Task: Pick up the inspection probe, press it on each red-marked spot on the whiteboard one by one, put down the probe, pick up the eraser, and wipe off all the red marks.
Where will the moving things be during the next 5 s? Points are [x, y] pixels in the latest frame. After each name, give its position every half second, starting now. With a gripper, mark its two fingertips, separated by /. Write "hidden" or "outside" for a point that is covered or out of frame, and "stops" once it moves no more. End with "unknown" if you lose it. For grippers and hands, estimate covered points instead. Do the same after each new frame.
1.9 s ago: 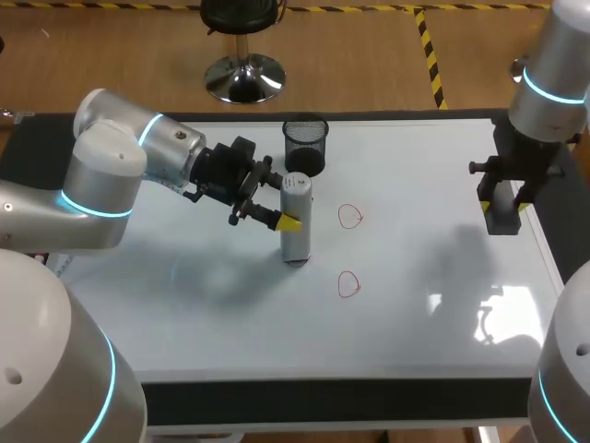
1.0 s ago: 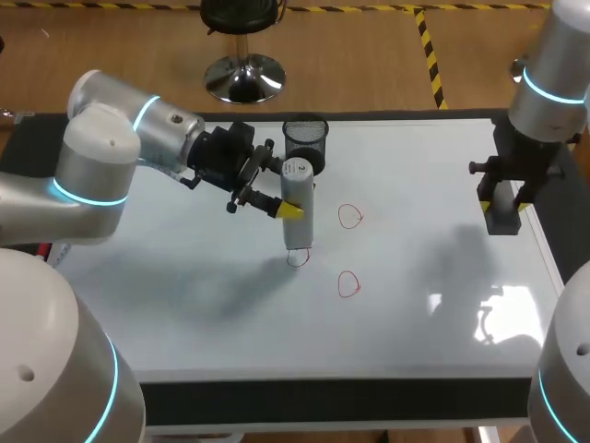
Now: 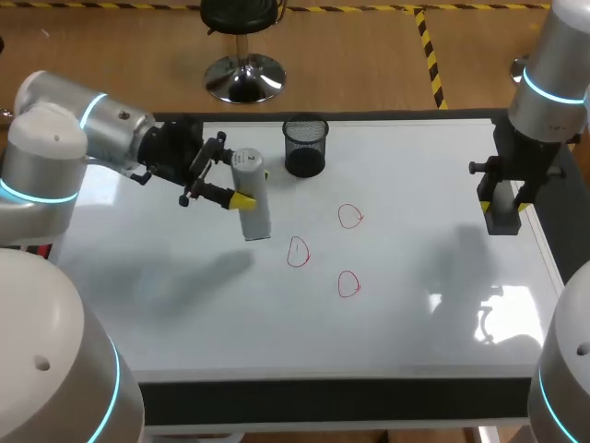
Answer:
silver cylindrical inspection probe: [252, 194] [224, 192] [198, 193] [183, 195] [163, 199] [158, 199] [152, 199] [147, 199] stops
dark grey whiteboard eraser: [501, 209] [501, 209] [501, 209] [501, 209] [501, 209] [501, 209] [500, 210] [500, 210] [482, 218] [464, 226] [427, 233]
robot's left gripper: [268, 177]/[257, 199] [239, 174]/[228, 198] [213, 175]/[202, 199] [196, 176]/[186, 200] [177, 180]/[166, 205] [160, 180]/[150, 205] stops
robot's right gripper: [485, 210]/[510, 212] [485, 210]/[510, 212] [485, 210]/[510, 212] [485, 210]/[510, 212] [485, 210]/[510, 212] [485, 210]/[510, 212] [485, 210]/[510, 212] [482, 211]/[507, 213] [471, 215]/[497, 219] [448, 226]/[475, 231] [410, 228]/[437, 233]

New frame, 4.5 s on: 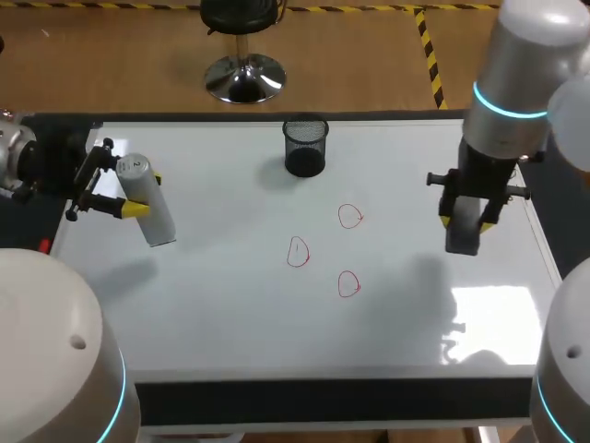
dark grey whiteboard eraser: [464, 226] [427, 233] [390, 240] [353, 247] [314, 258] [283, 257] [270, 254] [270, 254] [273, 257] [268, 259] [267, 260]
robot's right gripper: [448, 226]/[475, 231] [410, 228]/[437, 233] [378, 236]/[405, 240] [340, 245]/[367, 248] [301, 258]/[328, 259] [269, 258]/[296, 258] [257, 255]/[283, 255] [257, 255]/[283, 255] [260, 256]/[286, 258] [255, 260]/[280, 262] [242, 262]/[266, 264]

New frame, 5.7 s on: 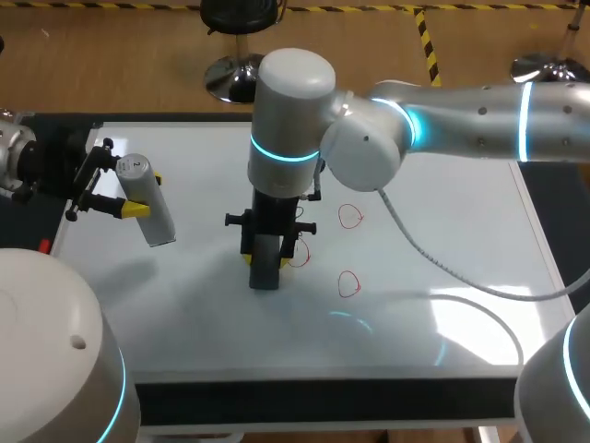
dark grey whiteboard eraser: [265, 262] [275, 256] [284, 250] [290, 246] [282, 246] [274, 247] [271, 248] [291, 249] [308, 248] [317, 247] [327, 246]
robot's right gripper: [252, 264]/[277, 266] [276, 264]/[300, 269] [296, 262]/[320, 267] [271, 244]/[297, 247] [245, 244]/[269, 245] [243, 250]/[268, 252] [259, 252]/[283, 254] [279, 254]/[302, 258] [294, 253]/[318, 257] [301, 250]/[326, 254] [313, 250]/[339, 254]

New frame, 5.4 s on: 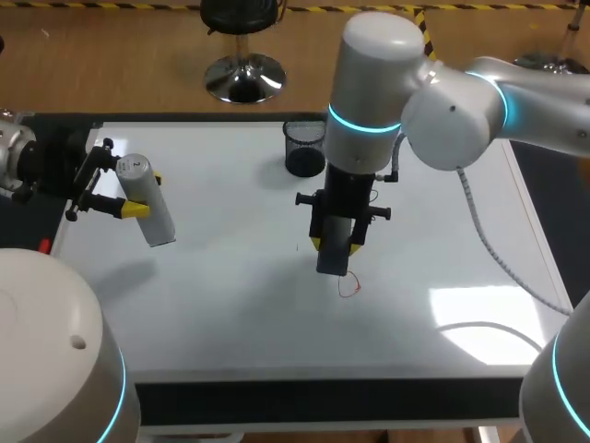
silver cylindrical inspection probe: [147, 199] [147, 199] [147, 199] [147, 199] [147, 199] [147, 199] [147, 199] [154, 203] [172, 208] [201, 214] [235, 220]
dark grey whiteboard eraser: [335, 246] [336, 247] [355, 247] [392, 249] [427, 248] [447, 248] stops
robot's left gripper: [160, 181]/[150, 205] [160, 181]/[150, 205] [160, 181]/[150, 205] [160, 181]/[150, 205] [160, 181]/[150, 205] [160, 181]/[150, 205] [160, 181]/[150, 205] [164, 183]/[154, 208] [183, 189]/[174, 214] [215, 193]/[205, 218] [255, 199]/[245, 224]
robot's right gripper: [321, 249]/[346, 254] [322, 250]/[347, 255] [341, 251]/[367, 255] [373, 253]/[400, 257] [413, 252]/[439, 256] [430, 252]/[456, 255] stops

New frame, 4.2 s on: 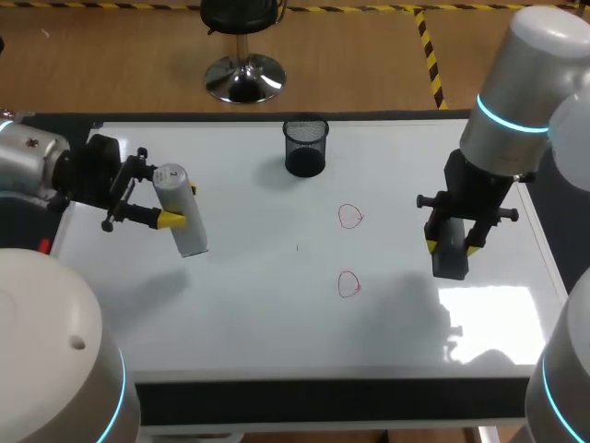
silver cylindrical inspection probe: [181, 209] [214, 216] [248, 223] [279, 228] [305, 231] [332, 233] [344, 237] [347, 241] [348, 244] stops
robot's left gripper: [194, 190]/[184, 216] [231, 196]/[220, 221] [269, 202]/[259, 227] [294, 208]/[285, 234] [322, 212]/[312, 237] [350, 216]/[340, 240] [364, 219]/[352, 241] [362, 229]/[351, 251] [364, 233]/[353, 255] stops

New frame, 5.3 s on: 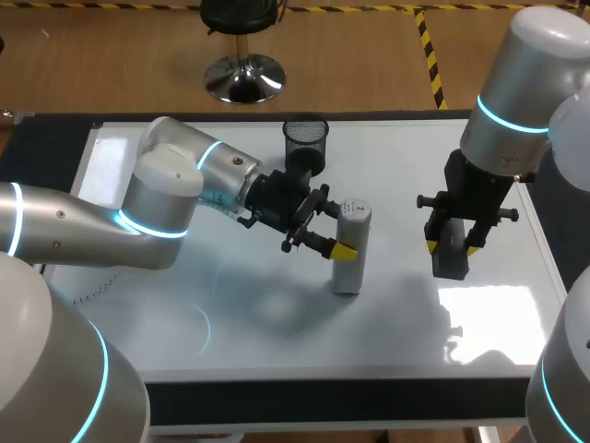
silver cylindrical inspection probe: [350, 246] [350, 246] [350, 246] [350, 246] [350, 247] [351, 249] [353, 251] [349, 247] [338, 238] [326, 228] [317, 221]
robot's left gripper: [369, 232]/[358, 253] [369, 232]/[358, 253] [369, 232]/[358, 253] [369, 232]/[358, 253] [369, 232]/[358, 253] [370, 235]/[358, 256] [374, 236]/[362, 257] [371, 231]/[360, 252] [367, 216]/[356, 237] [357, 209]/[345, 231] [333, 202]/[322, 224]

